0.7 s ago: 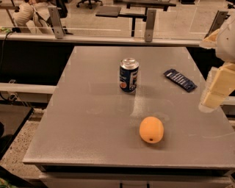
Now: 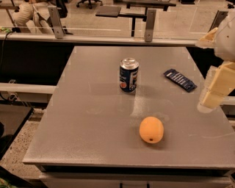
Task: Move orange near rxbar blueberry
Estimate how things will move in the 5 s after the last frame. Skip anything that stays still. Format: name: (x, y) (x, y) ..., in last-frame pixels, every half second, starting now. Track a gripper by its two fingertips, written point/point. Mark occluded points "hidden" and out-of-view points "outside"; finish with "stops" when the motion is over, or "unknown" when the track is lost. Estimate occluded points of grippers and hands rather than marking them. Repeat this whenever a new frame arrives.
orange: (151, 130) (151, 130) (151, 130) (151, 130) (151, 130) (152, 127) (153, 124) (159, 108) (164, 94) (167, 86) (170, 84)
robot gripper: (196, 44)/(203, 111) (178, 64)/(192, 134) (160, 83)/(182, 158) (151, 94)/(168, 164) (146, 99)/(160, 163) (145, 105)/(154, 151) (144, 112)/(148, 138) (151, 98)/(154, 121) (157, 85)/(159, 105) (161, 78)/(162, 96) (164, 76)/(165, 94)

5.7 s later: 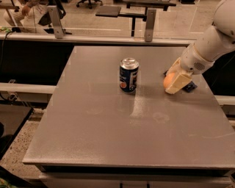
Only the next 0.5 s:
robot gripper: (167, 74)/(167, 91) (170, 64)/(172, 98)

